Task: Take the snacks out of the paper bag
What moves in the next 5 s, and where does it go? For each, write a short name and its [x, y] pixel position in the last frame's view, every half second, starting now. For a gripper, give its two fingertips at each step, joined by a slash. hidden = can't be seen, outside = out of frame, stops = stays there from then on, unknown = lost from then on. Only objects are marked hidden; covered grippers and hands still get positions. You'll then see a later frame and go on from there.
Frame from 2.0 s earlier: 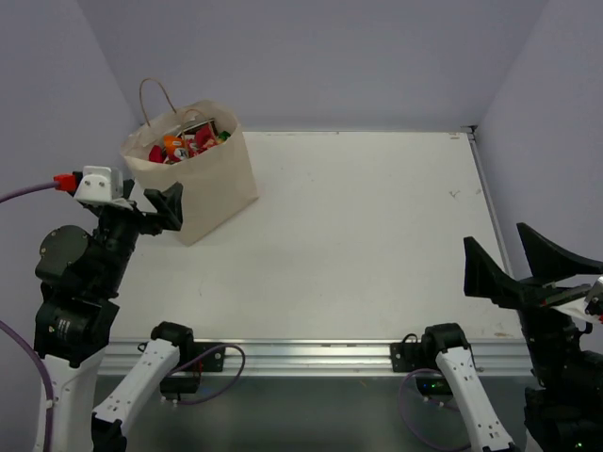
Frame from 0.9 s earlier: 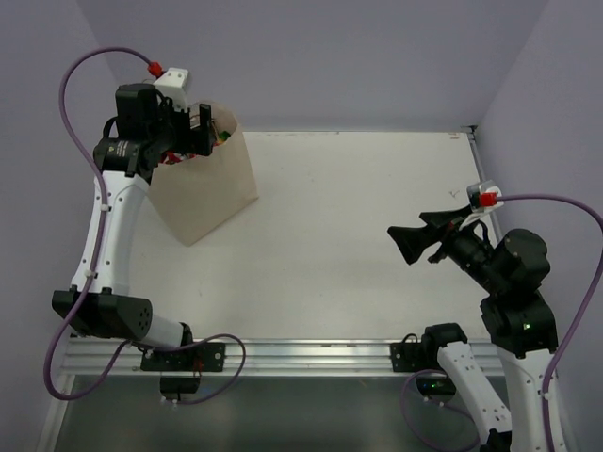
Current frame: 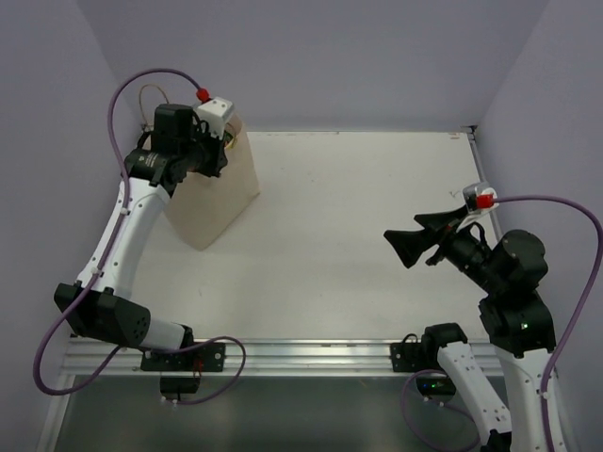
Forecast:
paper bag: [199, 175] [246, 196] [271, 204] [271, 204] [271, 204] [271, 204] [271, 204] [270, 204] [267, 206] [257, 217] [267, 234]
small pink snack packet: hidden hidden hidden hidden [285, 173] [285, 173] [284, 173] [282, 172] [284, 183] [282, 205] hidden
square pink snack packet: hidden hidden hidden hidden [276, 187] [276, 187] [275, 187] [274, 186] [275, 194] [268, 213] [275, 225]
orange snack bag: hidden hidden hidden hidden [260, 191] [260, 191] [259, 191] [258, 191] [257, 198] [244, 215] [254, 230]
purple candy bag: hidden hidden hidden hidden hidden hidden hidden hidden [266, 213] [249, 231] [260, 246]
green snack bag: [227, 139] hidden hidden hidden [299, 173] [299, 173] [298, 173] [297, 173] [294, 180] [287, 205] hidden
brown potato chip bag: hidden hidden hidden hidden [269, 167] [269, 167] [269, 167] [268, 168] [264, 175] [257, 196] [261, 210]
red snack bag: hidden hidden hidden hidden [234, 197] [234, 197] [233, 196] [232, 197] [228, 201] [214, 206] [227, 222]
yellow snack bag: [231, 142] [289, 167] [307, 185] [307, 186] [303, 189] [303, 189] [303, 189] [302, 190] [297, 203] [271, 245] [283, 258]
robot's left gripper: [227, 162]/[227, 162] [290, 190]/[290, 190] [309, 199]/[318, 205] [299, 193]/[326, 208] [246, 164]/[282, 181] [186, 149]/[221, 156] [221, 159]/[238, 165] [234, 167]/[235, 167] [231, 171]/[231, 171] [239, 170]/[239, 170] [240, 190]/[240, 190]
robot's right gripper: [386, 230]/[414, 215] [390, 232]/[418, 216] [390, 232]/[419, 216] [389, 232]/[418, 217] [390, 231]/[419, 217] [390, 238]/[419, 221] [390, 240]/[418, 222] [389, 240]/[418, 222] [384, 228]/[411, 206] [305, 220]/[326, 195] [280, 219]/[302, 211]

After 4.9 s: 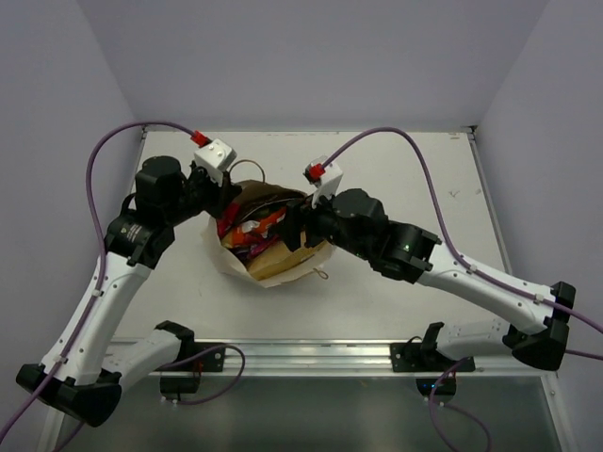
small pink snack packet: hidden [285, 222] [285, 222] [358, 175] [352, 190] [341, 209] [336, 217] hidden hidden hidden [336, 217]
square pink snack packet: [276, 224] [274, 226] [272, 224] [275, 218] [276, 217] [277, 215] [277, 214] hidden [277, 214] [277, 214] [312, 178]
red snack bag: [227, 221] [225, 224] [220, 225] [217, 224] stops
robot's right gripper: [274, 226]/[297, 212] [287, 220]/[305, 218] [286, 220]/[286, 220] [335, 191]/[335, 191] [355, 191]/[355, 191] [346, 199]/[357, 199] [329, 191]/[354, 182] [266, 218]/[292, 205] [267, 216]/[283, 212] [276, 213]/[277, 213] [306, 188]/[306, 188]

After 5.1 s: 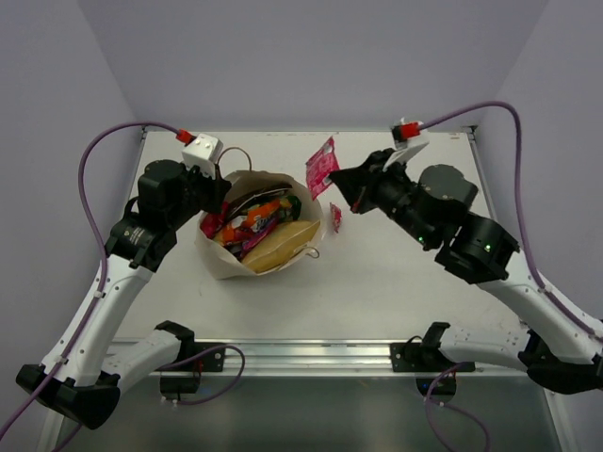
square pink snack packet: [322, 168] [372, 175] [373, 211] [376, 213] [376, 213] [376, 213] hidden [376, 213] stops
orange snack bag: [251, 218] [251, 218] [251, 218] [250, 219] [249, 222] [249, 222] [258, 208] [371, 153] [370, 175] [375, 180] [378, 185]
robot's right gripper: [332, 171]/[333, 171] [373, 174]/[373, 175] [371, 197]/[390, 202] [309, 194]/[333, 182] [237, 230]/[267, 218] [254, 221]/[256, 221] [271, 202]/[272, 201] [394, 143]/[394, 143] [374, 166]/[374, 166] [384, 162]/[404, 167] [320, 184]/[342, 161]

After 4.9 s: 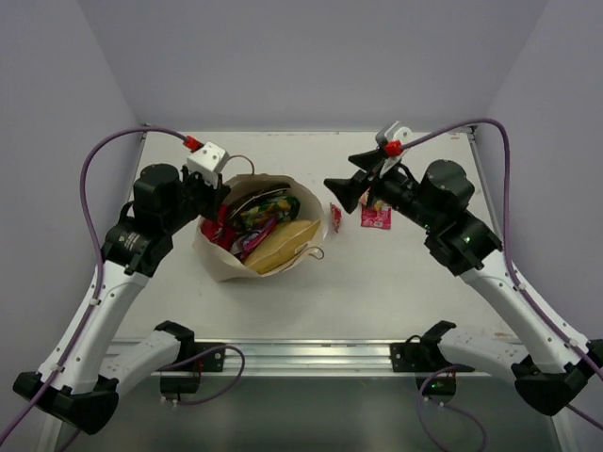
paper bag: [260, 228] [261, 232] [262, 236] [262, 237] [263, 239] [260, 240] [261, 237] [261, 233] [257, 227] [258, 230] [260, 234]
purple candy bag: [255, 237] [255, 243] [256, 247] [256, 247] [256, 248] [254, 247] [264, 240] [313, 211] [387, 195] [369, 228] [394, 238]
green snack bag: [269, 212] [267, 217] hidden [265, 221] hidden hidden [267, 225] [270, 223] stops
brown potato chip bag: [256, 202] [257, 208] [257, 213] [257, 213] [257, 215] [257, 215] [257, 215] [258, 213] [255, 208] [257, 210] [258, 213]
yellow snack bag: [282, 246] [281, 253] [285, 259] [284, 259] [285, 262] [282, 264] [280, 260] [279, 254] [276, 248] [278, 251] [280, 254]
robot's left gripper: [229, 188]/[229, 188] [236, 194]/[236, 194] [238, 197]/[238, 197] [239, 198]/[239, 198] [241, 200]/[241, 200] [241, 200]/[241, 200] [237, 196]/[237, 196] [232, 192]/[232, 192] [226, 189]/[226, 189] [228, 191]/[228, 191] [232, 194]/[232, 194]
robot's right gripper: [324, 180]/[347, 158] [262, 239]/[272, 213] [264, 242]/[273, 217] [275, 246]/[279, 217] [271, 246]/[274, 221] [265, 241]/[265, 238] [276, 229]/[276, 229] [332, 183]/[333, 183] [400, 187]/[400, 186] [388, 219]/[394, 219] [358, 195]/[379, 183]

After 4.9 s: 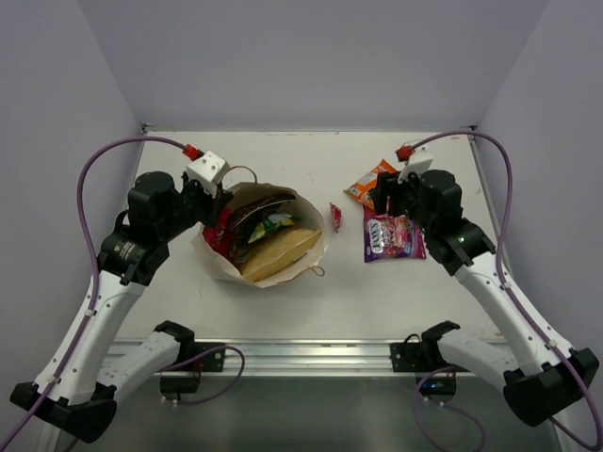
green snack bag: [272, 226] [272, 226] hidden hidden [269, 221] [298, 205] [409, 164] [430, 204] hidden [431, 206] [431, 206]
robot's right gripper: [370, 191]/[392, 184] [287, 227]/[294, 200] [270, 245]/[270, 218] [265, 240]/[265, 218] [269, 231]/[269, 230] [315, 206]/[316, 205] [416, 163]/[417, 163] [411, 170]/[432, 166] [306, 210]/[321, 170] [266, 235]/[266, 199] [262, 218]/[262, 215]

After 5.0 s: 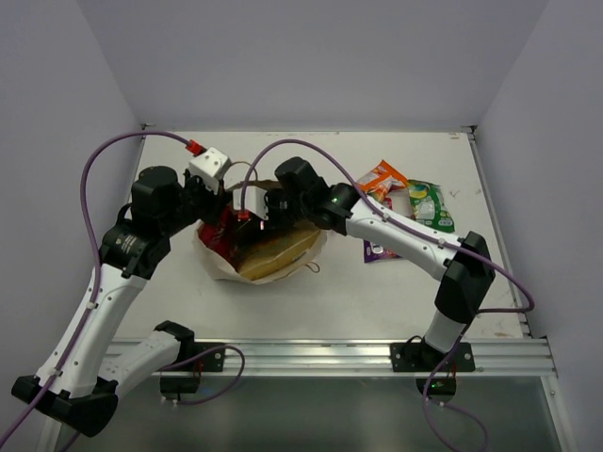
paper bag: [260, 232] [257, 235] [249, 233] [242, 232] [240, 217] [244, 218] [244, 221] [244, 224] stops
brown potato chip bag: [257, 221] [274, 231] [329, 209] [336, 103] [314, 145] [318, 166] stops
red snack bag: [219, 235] [221, 240] [219, 236] [211, 229] [207, 210] [209, 219] [214, 224] [215, 227] [217, 231] [218, 234] [225, 231]
yellow snack bag: [278, 253] [277, 260] [274, 253] [271, 239] [261, 224] [262, 221] [261, 228] [261, 233] [266, 240] stops
robot's left gripper: [233, 194]/[233, 194] [230, 193]/[230, 193] [218, 190]/[218, 190] [199, 183]/[199, 183] [210, 175]/[210, 175] [224, 193]/[224, 193] [233, 199]/[233, 199] [230, 199]/[230, 199] [225, 198]/[225, 198] stops
robot's right gripper: [261, 217]/[261, 216] [277, 203]/[277, 202] [344, 132]/[345, 131] [352, 59]/[353, 58] [324, 158]/[332, 151] [311, 165]/[331, 136] [283, 228]/[289, 192] [234, 236]/[252, 208] [205, 231]/[230, 219] [210, 221]/[215, 218] [229, 220]/[229, 220]

